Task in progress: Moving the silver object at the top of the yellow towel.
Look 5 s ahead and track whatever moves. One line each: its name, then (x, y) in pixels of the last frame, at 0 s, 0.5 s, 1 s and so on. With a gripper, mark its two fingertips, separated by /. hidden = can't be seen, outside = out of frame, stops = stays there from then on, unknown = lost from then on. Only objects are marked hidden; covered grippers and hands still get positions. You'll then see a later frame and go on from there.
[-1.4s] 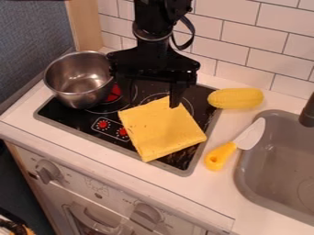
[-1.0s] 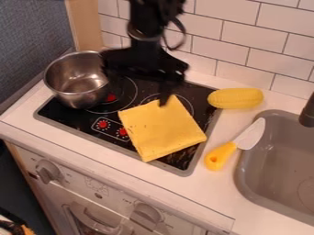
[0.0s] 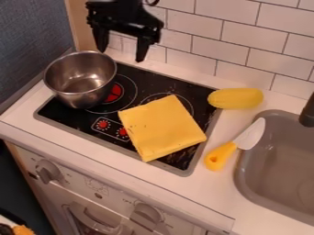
silver metal bowl: (80, 79) (80, 79) (80, 79) (79, 79) (78, 81) (76, 83) (90, 69) (107, 60) (126, 83) (145, 105) (156, 118)
black robot gripper: (102, 52)/(139, 62) (87, 70)/(123, 79) (89, 84)/(121, 92) (99, 90)/(116, 96) (102, 91)/(113, 95) (103, 91)/(111, 96) (120, 82)/(127, 89) (140, 78)/(146, 87) (156, 101)/(163, 110) (171, 123)/(179, 132) (174, 136)/(190, 148)

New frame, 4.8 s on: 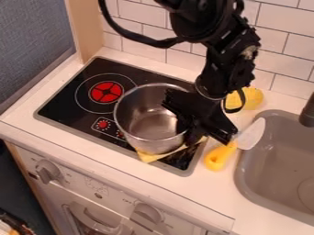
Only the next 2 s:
black robot gripper: (181, 137)/(189, 146) (163, 132)/(191, 151) (158, 114)/(195, 135) (157, 97)/(198, 117) (156, 94)/(198, 114)

